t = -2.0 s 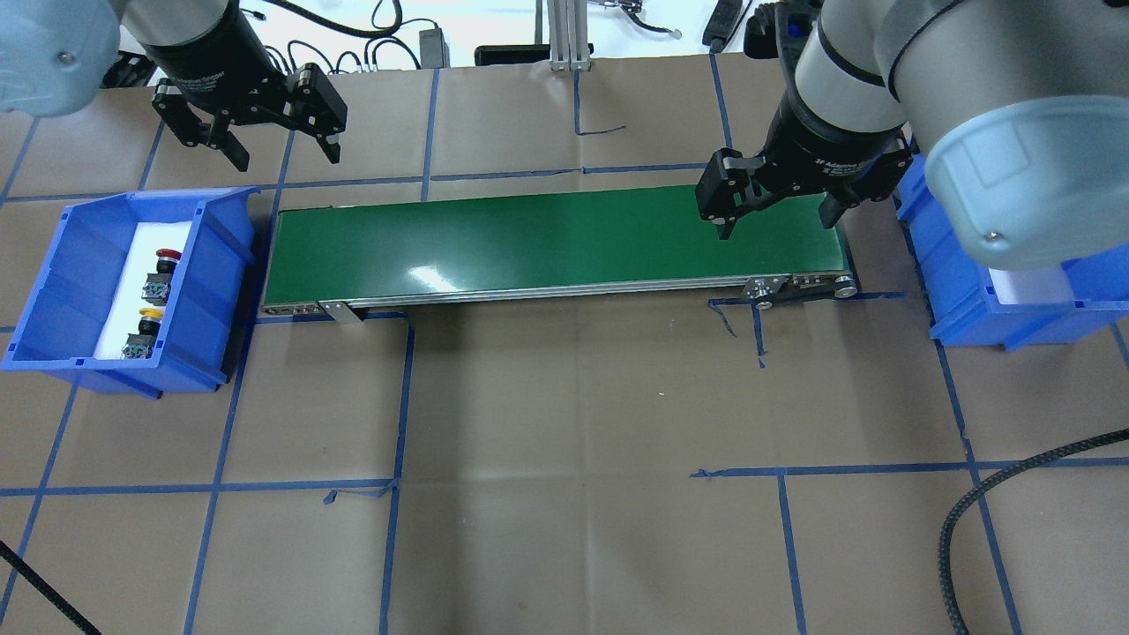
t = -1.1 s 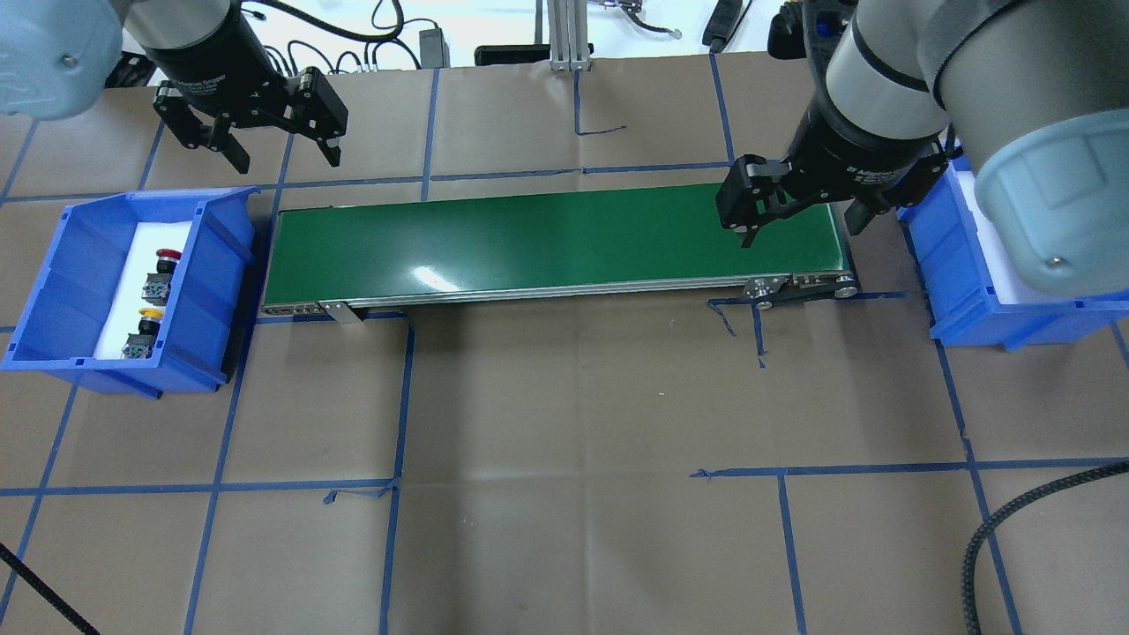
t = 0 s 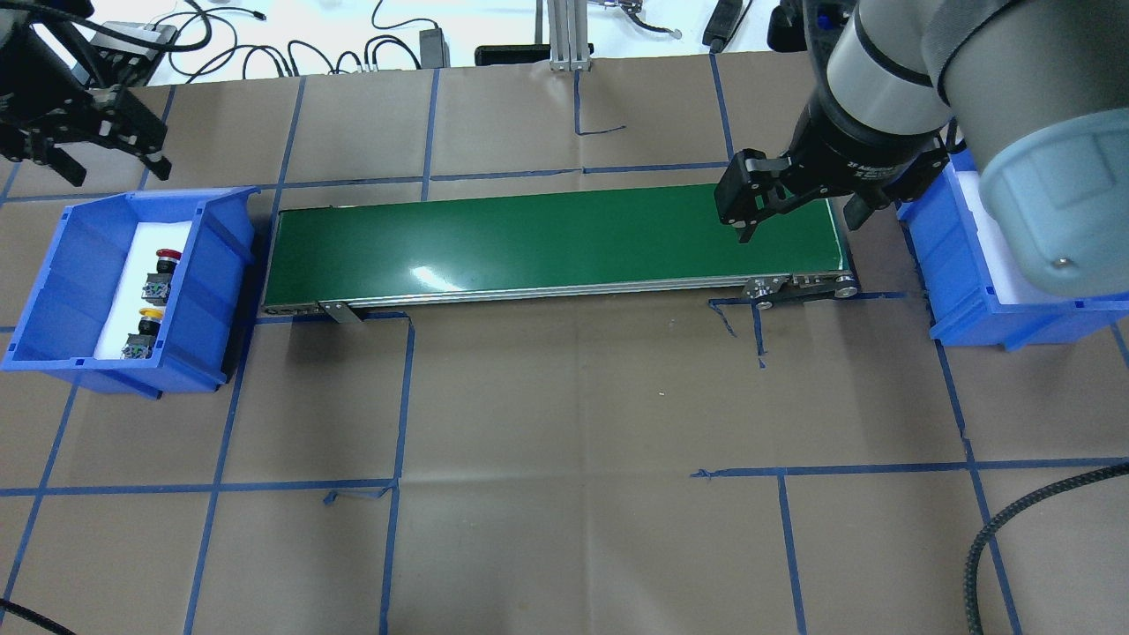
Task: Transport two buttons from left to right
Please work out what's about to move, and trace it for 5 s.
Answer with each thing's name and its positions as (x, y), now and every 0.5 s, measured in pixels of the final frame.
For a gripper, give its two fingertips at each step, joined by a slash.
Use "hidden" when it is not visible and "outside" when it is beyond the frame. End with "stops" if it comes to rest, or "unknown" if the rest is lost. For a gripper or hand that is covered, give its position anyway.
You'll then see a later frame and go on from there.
yellow-capped push button: (143, 333) (143, 333) (143, 333) (143, 333) (143, 333) (143, 333) (143, 333) (133, 328) (111, 316) (54, 278) (102, 250)
robot's left gripper: (84, 178)/(164, 171) outside/(59, 237) (12, 279)/(83, 276) (74, 311)/(138, 309) (99, 317)/(160, 316) (107, 321)/(166, 320) (118, 322)/(159, 321) (122, 317)/(148, 315) (94, 299)/(122, 297) (28, 265)/(59, 263) (44, 232)/(75, 230)
robot's right gripper: (744, 232)/(844, 221) (743, 233)/(843, 223) (743, 232)/(844, 222) (748, 228)/(852, 218) (751, 221)/(856, 211) (748, 220)/(853, 210) (750, 218)/(855, 209) (747, 239)/(851, 229) (747, 258)/(851, 250) stops

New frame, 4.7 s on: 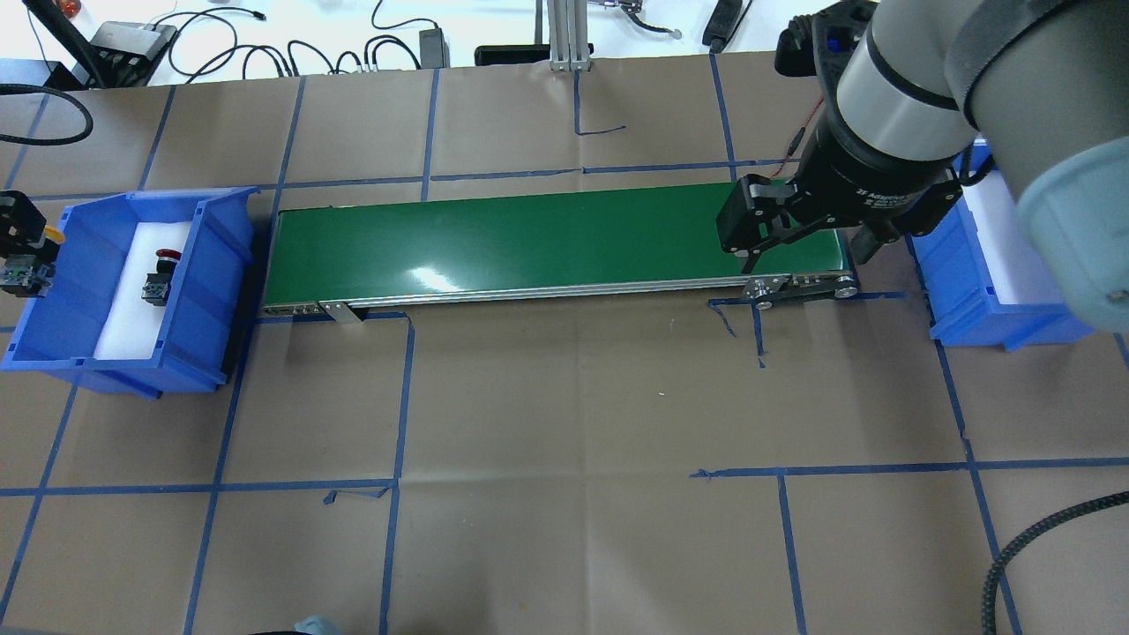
yellow-capped push button: (32, 263) (147, 241) (263, 219) (316, 227) (346, 245) (364, 249) (380, 252) (391, 250) (401, 250) (411, 249) (429, 249)
robot's left gripper: (18, 255)/(48, 252) (90, 213)/(121, 211) (239, 194)/(269, 191) (313, 217)/(341, 214) (333, 232)/(358, 230) (320, 222)/(360, 219) (262, 175)/(332, 168) (216, 169)/(294, 162) (95, 182)/(172, 179) (0, 218)/(74, 214) (42, 223)/(107, 219)
robot's right gripper: (746, 262)/(850, 255) (744, 262)/(848, 255) (748, 254)/(852, 249) (750, 244)/(854, 241) (748, 243)/(852, 240) (744, 244)/(847, 242) (748, 239)/(852, 237) (754, 232)/(860, 230) (756, 232)/(862, 228) (766, 231)/(873, 226) (766, 232)/(873, 227)

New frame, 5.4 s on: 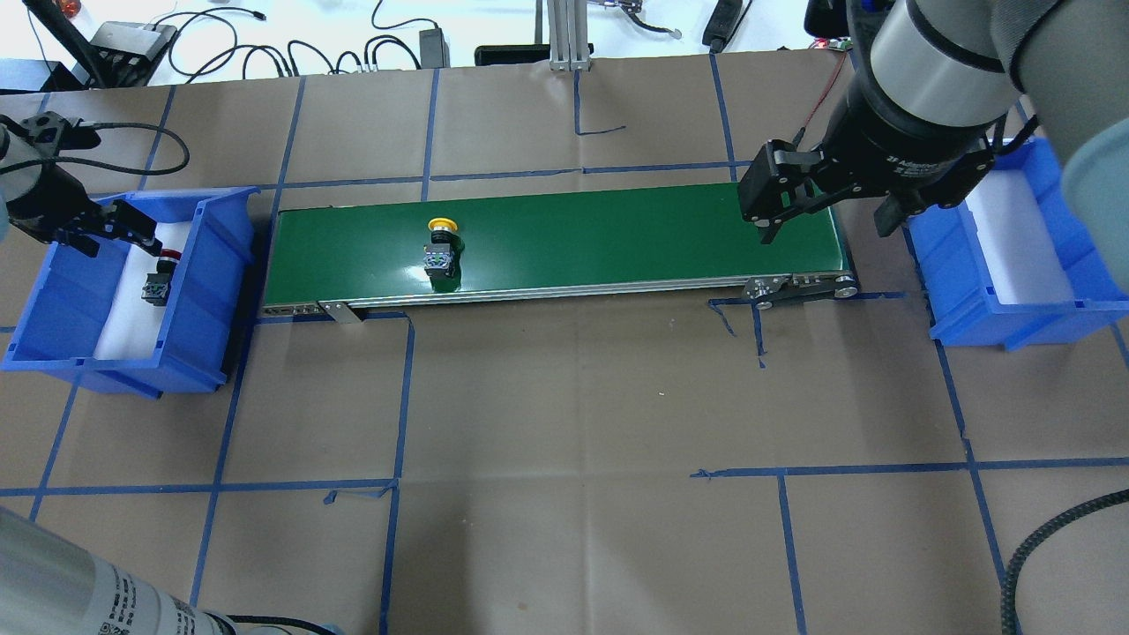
yellow-capped push button: (439, 247) (454, 247) (469, 245) (486, 244) (502, 244) (517, 243) (532, 242) (548, 240) (567, 240) (582, 239) (597, 238)
red-capped push button: (161, 277) (161, 277) (160, 277) (128, 253) (95, 229) (123, 201) (174, 172) (230, 169) (279, 199) (308, 225) (330, 247)
robot's left gripper: (81, 243)/(142, 240) (115, 265)/(173, 262) (125, 270)/(175, 268) (134, 263)/(159, 261) (87, 232)/(115, 230) (48, 200)/(80, 198) (149, 164)/(182, 161) (214, 168)/(247, 163) (264, 194)/(297, 188) (288, 215)/(318, 209) (307, 239)/(334, 233)

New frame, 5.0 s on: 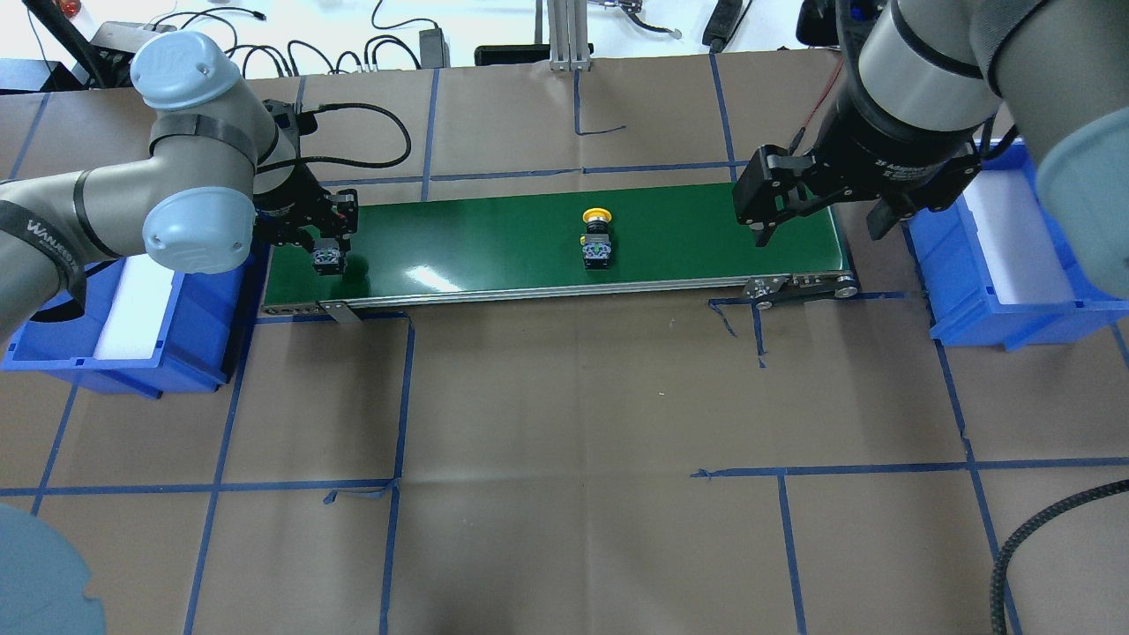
yellow-capped push button: (596, 238) (612, 237) (628, 236) (644, 235) (661, 234) (678, 233) (694, 231) (710, 231) (726, 230) (740, 228) (798, 192)
red-capped push button: (330, 247) (330, 255) (335, 258) (349, 258) (366, 257) (384, 255) (400, 254) (415, 254) (430, 253) (444, 251) (460, 250)
robot's left gripper: (306, 238)/(334, 232) (308, 248)/(335, 242) (304, 245)/(334, 238) (256, 210)/(320, 196) (247, 153)/(321, 141) (274, 136)/(355, 131) (266, 167)/(350, 167) (246, 183)/(329, 181) stops
robot's right gripper: (761, 236)/(866, 230) (755, 231)/(856, 225) (742, 210)/(836, 204) (729, 192)/(817, 187) (726, 171)/(803, 168) (725, 169)/(796, 170) (718, 193)/(786, 194) (712, 216)/(778, 216) (707, 227)/(772, 228) (713, 228)/(761, 228) (744, 194)/(773, 194)

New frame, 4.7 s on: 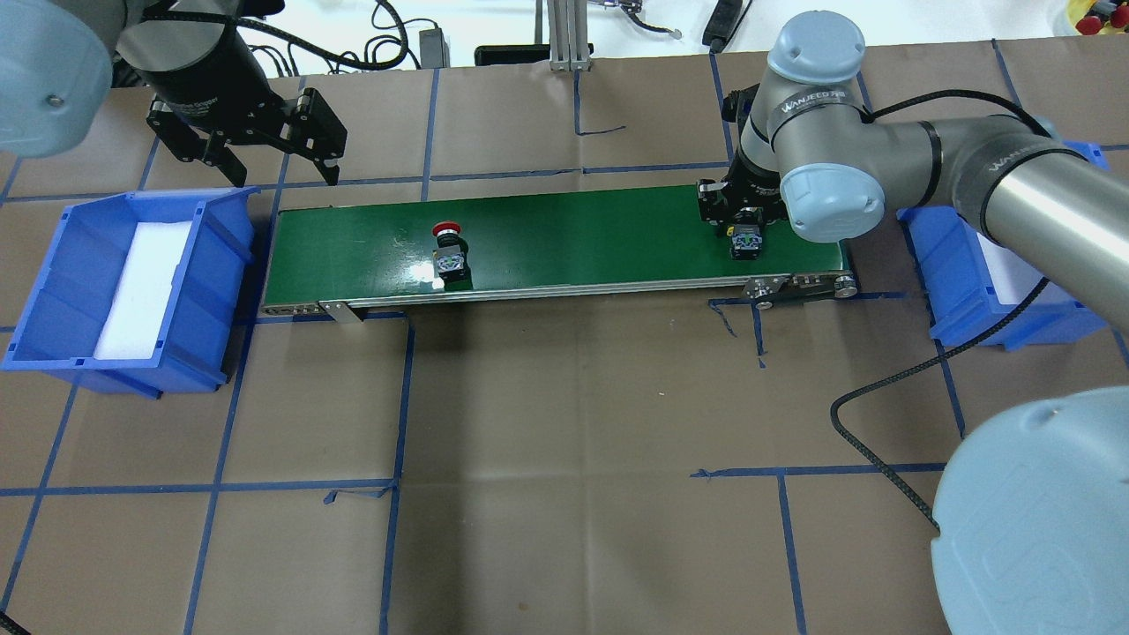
yellow-capped push button: (744, 228) (833, 169) (958, 123) (1040, 169) (1030, 225) (1022, 247) (1017, 256) (1013, 266) stops
red-capped push button: (450, 250) (467, 249) (485, 249) (502, 247) (518, 247) (534, 246) (549, 245) (565, 244) (581, 243) (598, 242) (613, 241)
robot's right gripper: (725, 222)/(755, 222) (774, 165)/(804, 165) (942, 111)/(977, 108) (1027, 158)/(1060, 153) (1007, 218)/(1038, 214) (998, 250)/(1029, 247) (991, 267)/(1020, 265) (990, 257)/(1034, 253) (997, 235)/(1069, 228) (1028, 171)/(1109, 165) (980, 130)/(1065, 132)

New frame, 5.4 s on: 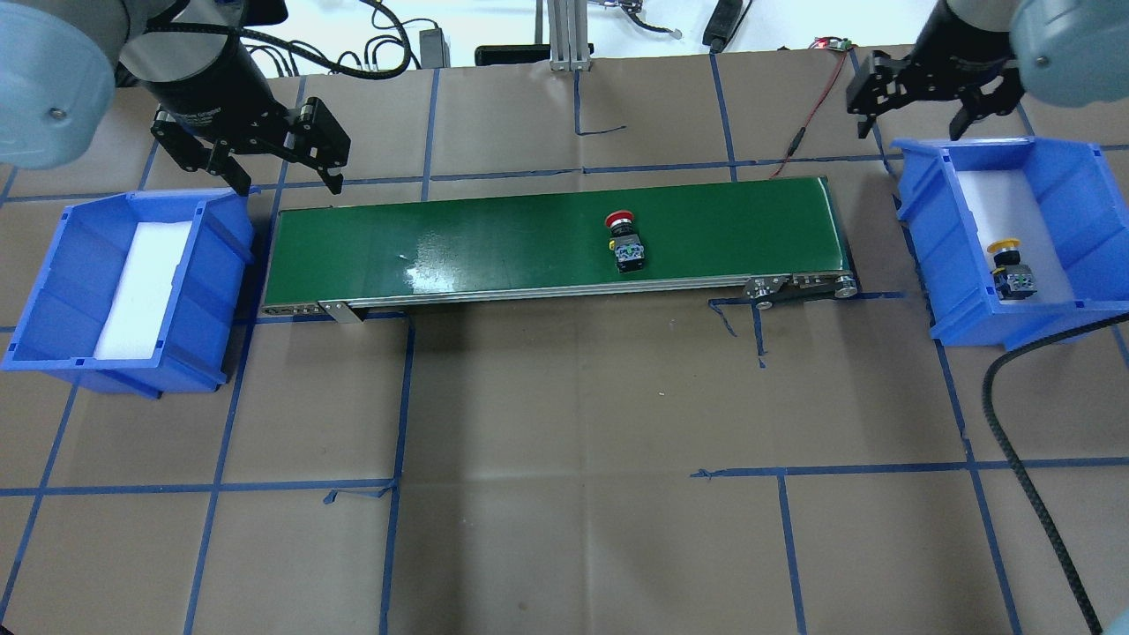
red-capped push button: (624, 240) (641, 240) (656, 239) (669, 238) (681, 238) (694, 236) (712, 236) (725, 235) (731, 234) (772, 206) (933, 134)
robot's right gripper: (869, 130)/(954, 133) (781, 141)/(864, 136) (770, 146)/(851, 141) (759, 158)/(837, 152) (732, 177)/(806, 173) (722, 212)/(792, 209) (698, 227)/(764, 225) (691, 240)/(750, 240) (715, 244)/(743, 244) (765, 202)/(796, 202) (959, 135)/(993, 132)

